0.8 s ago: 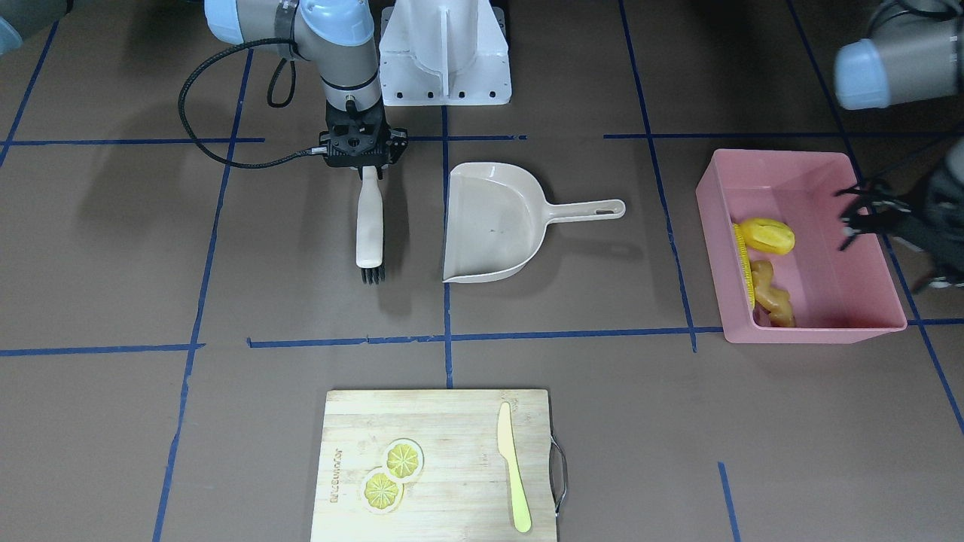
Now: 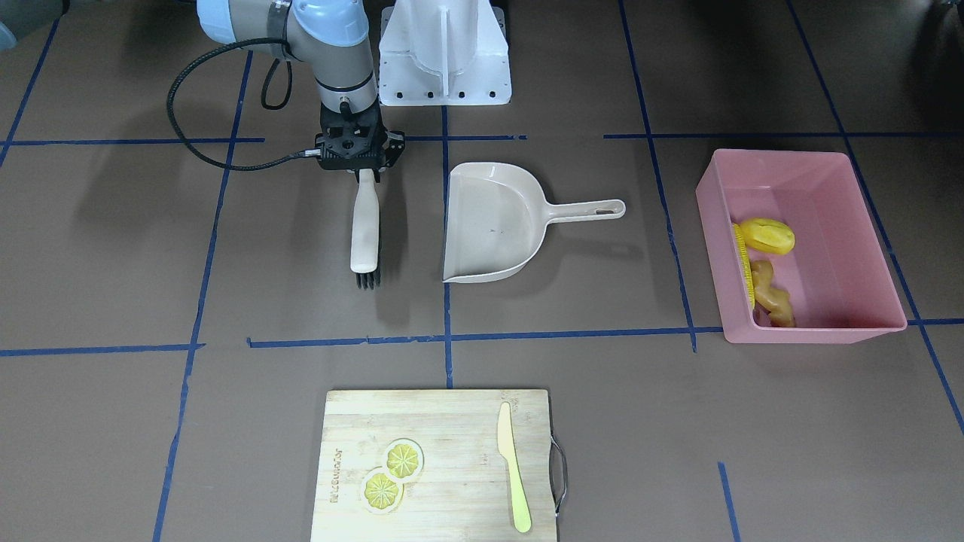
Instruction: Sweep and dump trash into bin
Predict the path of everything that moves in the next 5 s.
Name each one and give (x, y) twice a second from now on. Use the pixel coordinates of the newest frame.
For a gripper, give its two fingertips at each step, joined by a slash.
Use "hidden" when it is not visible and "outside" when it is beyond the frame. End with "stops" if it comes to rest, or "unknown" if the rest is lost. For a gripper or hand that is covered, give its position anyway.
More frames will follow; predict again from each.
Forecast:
white brush with black bristles: (364, 224) (266, 235) (177, 240) (107, 234) (37, 227) (26, 225) stops
robot's right gripper: (377, 184)/(363, 185) (327, 197)/(311, 198) (188, 192)/(171, 193) (97, 175)/(80, 176) (54, 186)/(38, 187) (39, 189)/(23, 189) (36, 189)/(7, 190) (6, 182)/outside outside outside outside

